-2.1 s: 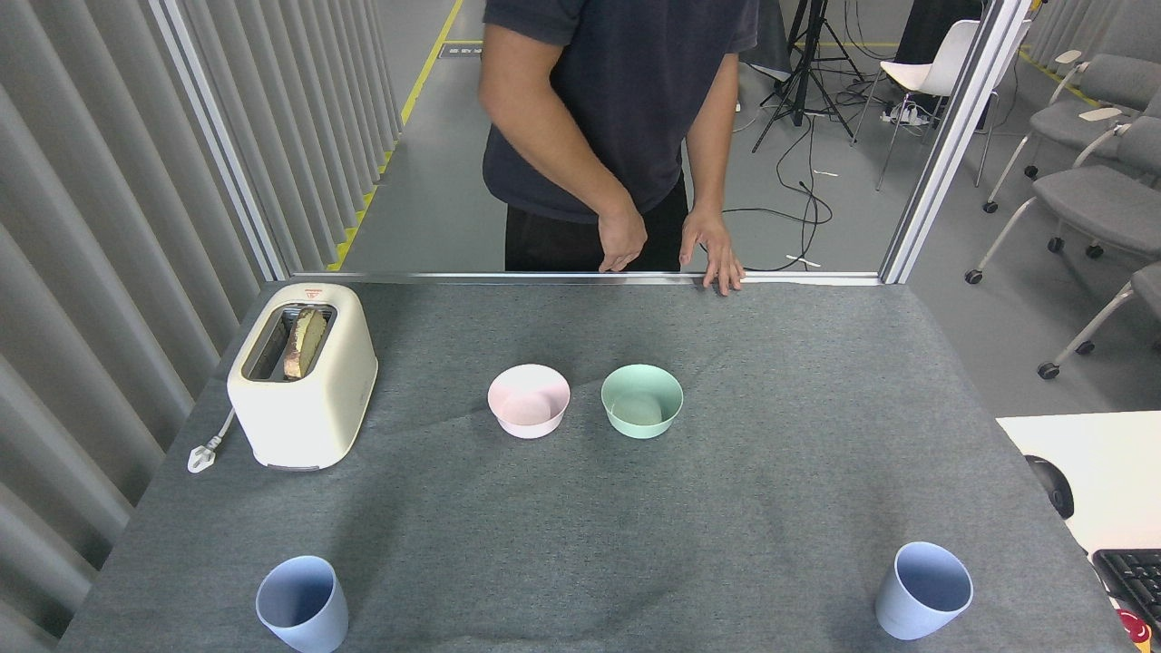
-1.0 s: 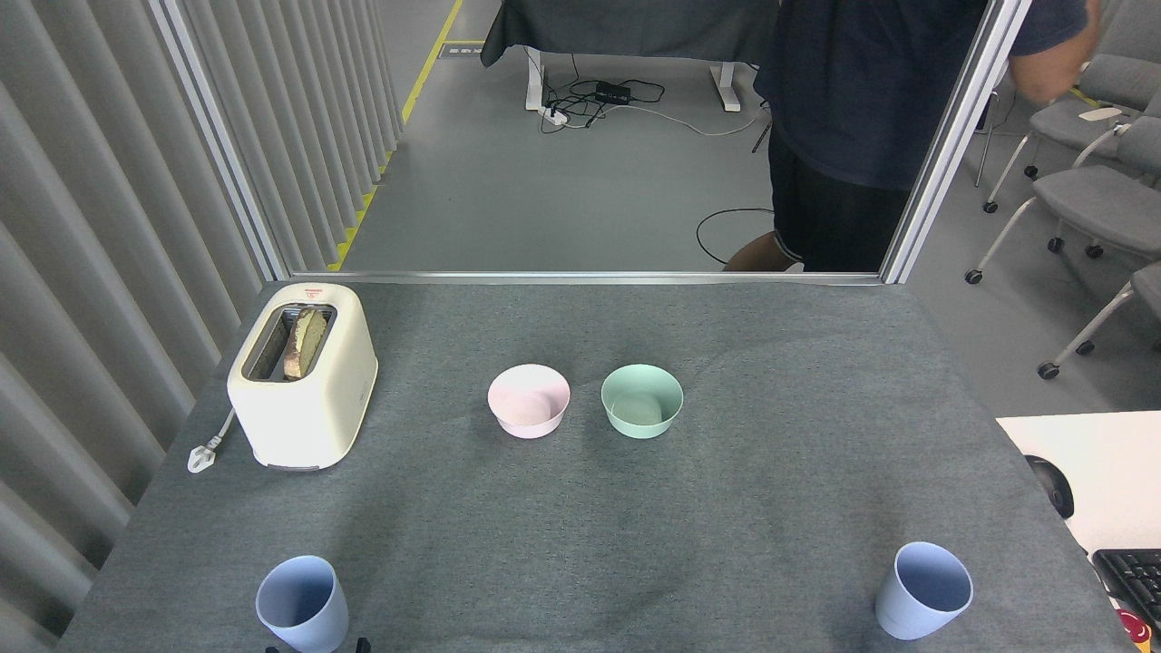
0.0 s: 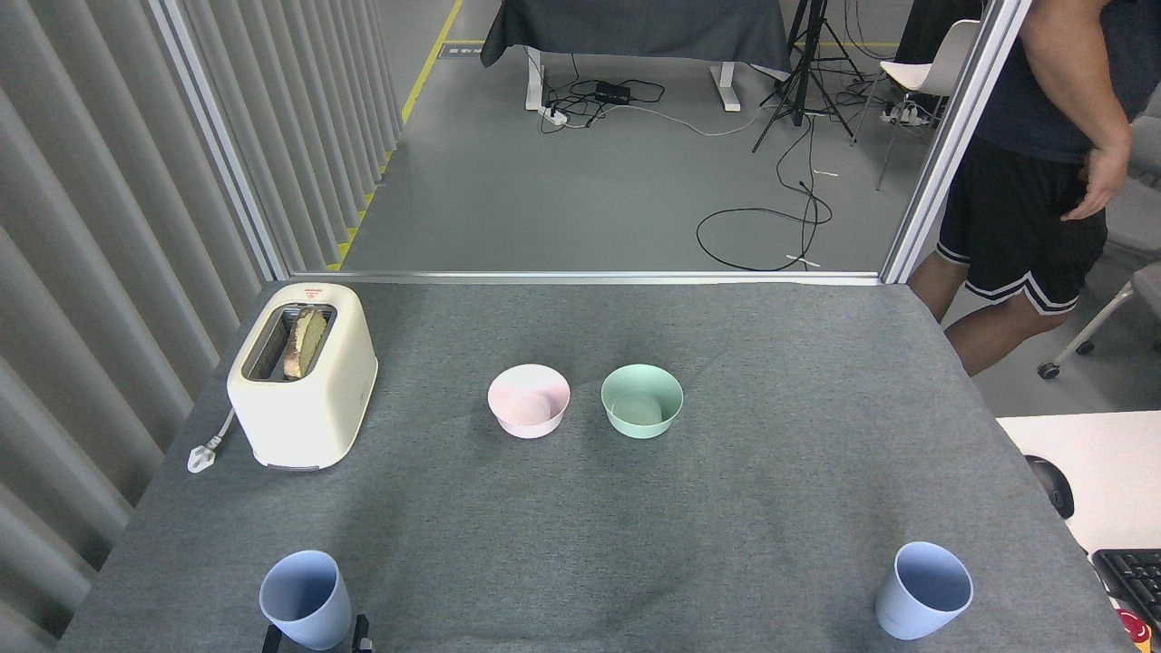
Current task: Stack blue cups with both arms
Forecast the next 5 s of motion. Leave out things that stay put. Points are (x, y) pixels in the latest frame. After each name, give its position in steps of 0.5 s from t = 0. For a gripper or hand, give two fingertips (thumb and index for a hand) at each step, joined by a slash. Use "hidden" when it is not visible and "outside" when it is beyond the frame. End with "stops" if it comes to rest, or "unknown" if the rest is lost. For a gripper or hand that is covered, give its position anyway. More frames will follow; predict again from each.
blue cup: (307, 599) (305, 599) (299, 598) (356, 577) (490, 582) (568, 600) stops
left gripper: (274, 626)/(361, 617) (267, 620)/(352, 609) (267, 616)/(346, 603) (324, 604)/(401, 589) (453, 602)/(531, 602) (528, 607)/(606, 623) (527, 606)/(608, 630) (493, 617)/(579, 642) (448, 633)/(539, 649) outside outside
hand on the left: (1083, 178)/(1065, 216) outside (1099, 176)/(1078, 198) (1057, 156)/(1035, 173) (979, 136)/(964, 149) outside outside (1050, 136)/(1017, 154) (1055, 127)/(1026, 145) (1044, 118)/(1021, 134) (1027, 118)/(1003, 134)
hand on the right: outside outside outside outside (1108, 158)/(1107, 183) (1120, 167)/(1118, 193) (1134, 178)/(1130, 203) outside outside outside (1092, 183)/(1091, 202)

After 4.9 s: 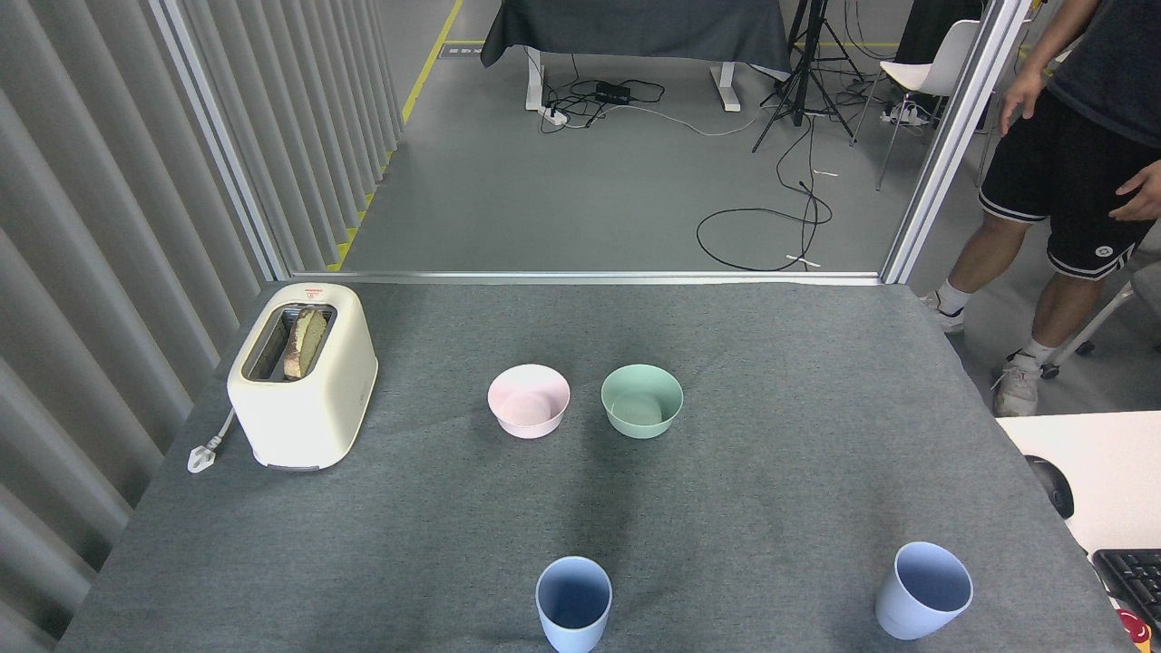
blue cup: (925, 590) (925, 590) (925, 590) (925, 590) (925, 588) (918, 558) (779, 495) (620, 507) (589, 533) (578, 556) (579, 572)
right gripper: outside outside (883, 622)/(974, 629) (869, 606)/(956, 615) (872, 592)/(956, 612) (868, 563)/(952, 586) (738, 512)/(818, 517) (582, 533)/(664, 518) (549, 562)/(634, 543) (538, 582)/(620, 564) (539, 595)/(620, 576)
hand on the left: (1027, 118)/(1003, 134) outside outside (945, 112)/(936, 123) outside (920, 131)/(907, 145) (880, 159)/(860, 176) (901, 172)/(882, 190) (954, 180)/(944, 187) (965, 181)/(953, 190) (981, 187)/(947, 205)
hand on the right: (1116, 192)/(1110, 214) (1020, 156)/(1033, 165) (1011, 140)/(1023, 147) (1055, 141)/(1045, 165) (1051, 178)/(1040, 202) (1067, 213)/(1063, 240) (1024, 196)/(1023, 223) (1059, 218)/(1062, 244) (1096, 258)/(1095, 287) (1139, 277)/(1144, 304) (1134, 278)/(1132, 308)

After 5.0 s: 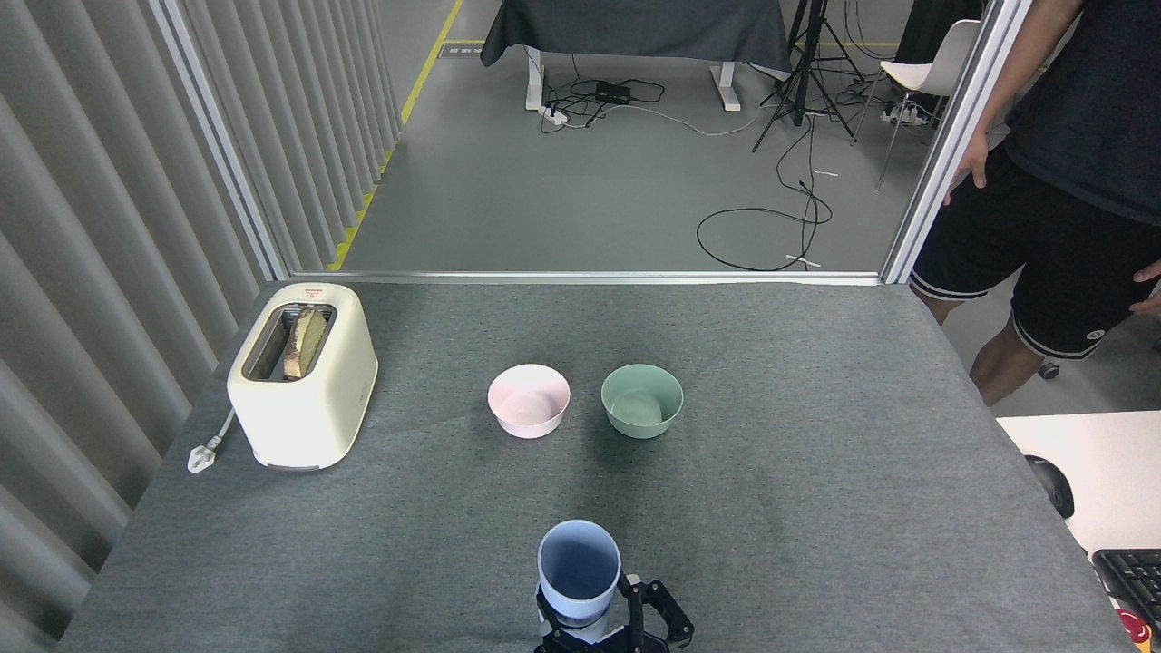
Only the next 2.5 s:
right gripper: (539, 595)/(620, 577) (532, 597)/(615, 552) (601, 534)/(692, 507) (724, 617)/(813, 604) outside outside

